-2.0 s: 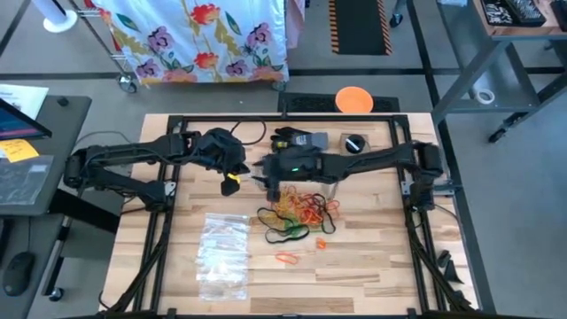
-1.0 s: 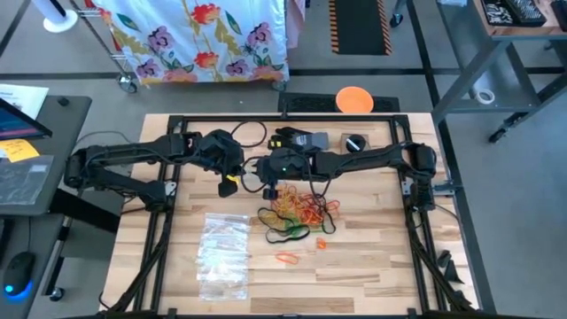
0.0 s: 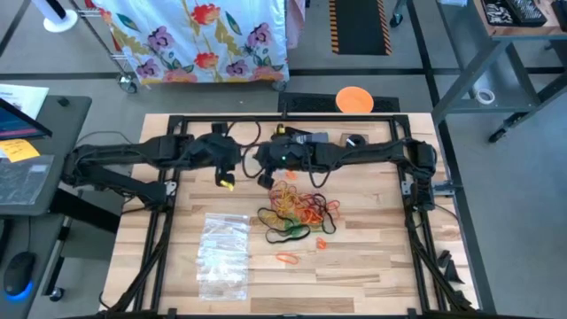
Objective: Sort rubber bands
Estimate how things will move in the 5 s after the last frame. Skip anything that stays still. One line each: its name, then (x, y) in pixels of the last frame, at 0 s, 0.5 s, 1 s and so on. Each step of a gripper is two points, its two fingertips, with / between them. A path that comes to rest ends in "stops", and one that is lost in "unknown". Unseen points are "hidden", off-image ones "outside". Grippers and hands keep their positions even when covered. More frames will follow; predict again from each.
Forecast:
clear plastic zip bag: (255, 163) (268, 166) (274, 169) (273, 171) (270, 173) (268, 175) (270, 182) (271, 189) (268, 190) (260, 192) (265, 198)
robot's left gripper: (242, 147)/(243, 156) (248, 156)/(247, 164) (253, 161)/(252, 168) (255, 175)/(255, 175) (251, 177)/(251, 177) (249, 182)/(248, 182) (252, 187)/(252, 187) (257, 191)/(257, 191) (255, 196)/(255, 196) (244, 192)/(244, 192) (243, 195)/(243, 195)
robot's right gripper: (254, 158)/(254, 158) (254, 158)/(254, 158) (253, 160)/(253, 160) (253, 157)/(253, 157) (251, 169)/(249, 163) (251, 174)/(249, 163) (256, 181)/(253, 170) (258, 188)/(255, 178) (255, 182)/(255, 182) (259, 182)/(259, 182) (260, 181)/(260, 181)

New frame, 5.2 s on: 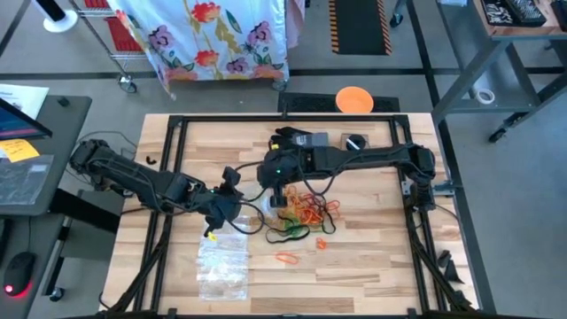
clear plastic zip bag: (267, 200) (295, 169) (329, 171) stops
green rubber band: (289, 226) (289, 226) (289, 226) (289, 226) (289, 226) (289, 226) (289, 226) (289, 226) (289, 225) (287, 219) (276, 208)
black rubber band: (276, 220) (276, 220) (276, 220) (276, 220) (276, 220) (276, 220) (276, 220) (276, 220) (275, 220) (271, 218) (262, 212)
robot's left gripper: (243, 195)/(242, 197) (238, 177)/(238, 189) (256, 196)/(254, 209) (278, 204)/(276, 216) (291, 207)/(289, 219) (294, 210)/(290, 220) (293, 212)/(290, 220) (295, 213)/(293, 222) (295, 215)/(294, 217) (291, 212)/(291, 212) (256, 192)/(256, 192)
robot's right gripper: (261, 178)/(261, 178) (288, 149)/(288, 149) (322, 154)/(322, 154) (320, 155)/(320, 155) stops

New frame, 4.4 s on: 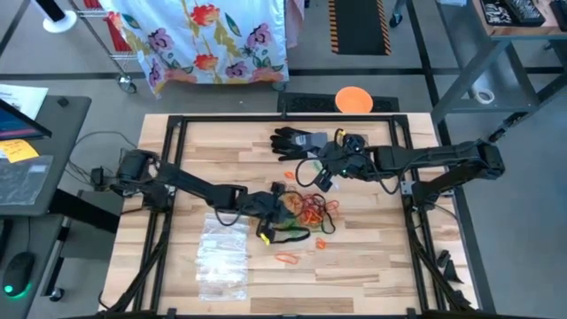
clear plastic zip bag: (328, 174) (328, 174) (328, 174) (328, 174) (328, 174) (328, 174) (327, 174) (319, 177) (297, 184) (290, 180) (285, 177)
green rubber band: (289, 222) (278, 210) (268, 199) (267, 189) (263, 185) (262, 184) (262, 184) (265, 182) (274, 179) stops
black rubber band: (273, 220) (264, 213) (255, 206) stops
robot's left gripper: (294, 215)/(294, 215) (262, 193)/(262, 193) (252, 183)/(252, 189) (261, 182)/(261, 191) (259, 174)/(259, 182) (256, 173)/(257, 181) (259, 176)/(259, 178) (264, 168)/(264, 168) (279, 166)/(279, 166) (289, 174)/(289, 174) (282, 168)/(282, 168)
robot's right gripper: (318, 158)/(318, 158) (318, 159)/(318, 159) (319, 158)/(319, 158) (318, 159)/(318, 159) (318, 161)/(318, 161) (318, 161)/(318, 161) (317, 161)/(317, 161) (310, 164)/(310, 164) (281, 176)/(281, 176) (279, 170)/(279, 170) (280, 167)/(280, 167)

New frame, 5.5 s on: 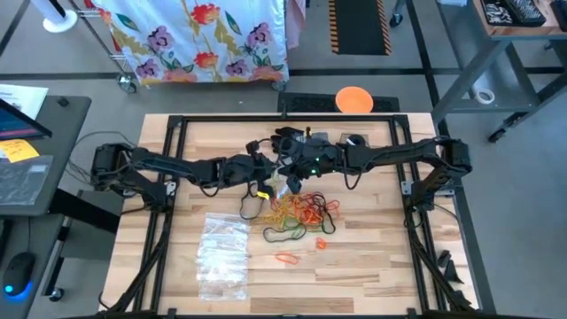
clear plastic zip bag: (283, 179) (290, 177) (295, 174) (300, 170) (299, 170) (295, 172) (288, 173) (282, 169) (279, 170) (279, 176) (286, 175)
green rubber band: (274, 182) (275, 188) (272, 189) (269, 189) (269, 186) (270, 181) (275, 177) (278, 175) (279, 177) (282, 183) (290, 180)
robot's left gripper: (281, 165)/(281, 165) (279, 168)/(281, 177) (263, 179)/(263, 189) (267, 181)/(268, 189) (263, 188)/(263, 188) (266, 176)/(266, 176) (276, 168)/(276, 168) (277, 168)/(277, 168) (274, 161)/(274, 161) (270, 162)/(273, 173) (259, 168)/(263, 180)
robot's right gripper: (279, 171)/(279, 171) (282, 162)/(282, 162) (294, 152)/(294, 152) (297, 155)/(297, 155) (297, 157)/(297, 157) (294, 159)/(294, 159) (274, 169)/(274, 169) (273, 161)/(273, 161) (272, 166)/(272, 166) (276, 163)/(276, 163) (281, 158)/(281, 158)

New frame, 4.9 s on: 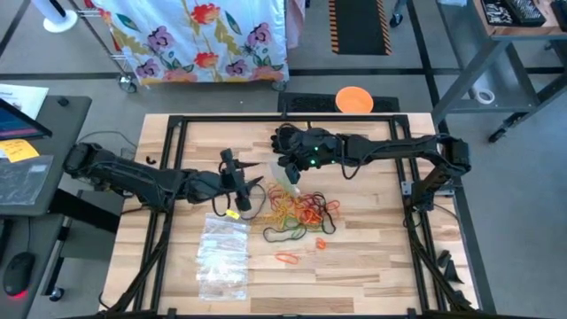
clear plastic zip bag: (283, 178) (297, 161) (304, 164) (305, 160) (303, 160) (302, 162) (304, 163) (304, 159) (304, 162) stops
green rubber band: (288, 184) (299, 163) (307, 167) (309, 166) (309, 170) (309, 172) (309, 170) (308, 166) (308, 169) stops
robot's left gripper: (259, 164)/(263, 176) (272, 186)/(274, 198) (282, 191)/(283, 203) (282, 195)/(283, 207) (282, 198)/(282, 210) (282, 198)/(282, 210) (281, 213)/(279, 225) (287, 213)/(287, 224) (286, 210)/(286, 221) (284, 211)/(284, 220) (288, 213)/(288, 213)
robot's right gripper: (279, 163)/(279, 163) (293, 151)/(293, 151) (302, 156)/(302, 156) (300, 150)/(300, 150) stops

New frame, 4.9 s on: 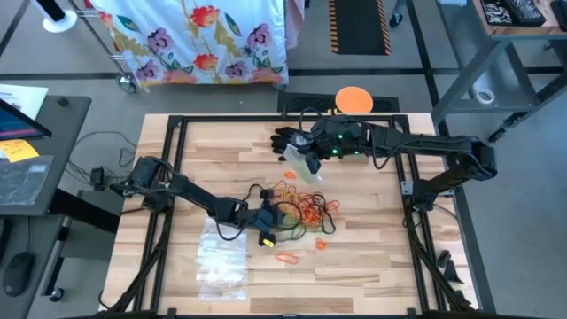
clear plastic zip bag: (303, 165) (305, 164) (302, 169) (299, 170) (296, 170) (294, 170) (297, 165) (303, 158) (304, 154) (311, 157) (317, 151)
green rubber band: (309, 175) (310, 171) (306, 178) (302, 177) (297, 177) (294, 177) (300, 175) (308, 169) (307, 165) (316, 168) (325, 159)
green rubber band: (291, 223) (287, 207) (288, 183) (291, 179) (293, 175) (294, 174) (299, 172) (306, 166) (306, 164) (315, 167) (324, 158)
robot's left gripper: (285, 215)/(285, 215) (283, 195)/(283, 195) (294, 168)/(294, 168) (296, 161)/(296, 161) (293, 157)/(293, 157) (290, 157)/(290, 157) (282, 152)/(283, 162) (268, 144)/(270, 156) (266, 156)/(268, 167) (269, 158)/(270, 169) (285, 190)/(284, 200)
robot's right gripper: (299, 150)/(299, 150) (300, 151)/(300, 151) (296, 156)/(296, 156) (291, 155)/(291, 155) (291, 156)/(291, 156) (289, 160)/(289, 160) (292, 153)/(292, 153) (302, 140)/(302, 140) (301, 139)/(301, 139) (307, 142)/(307, 142) (311, 134)/(311, 134)

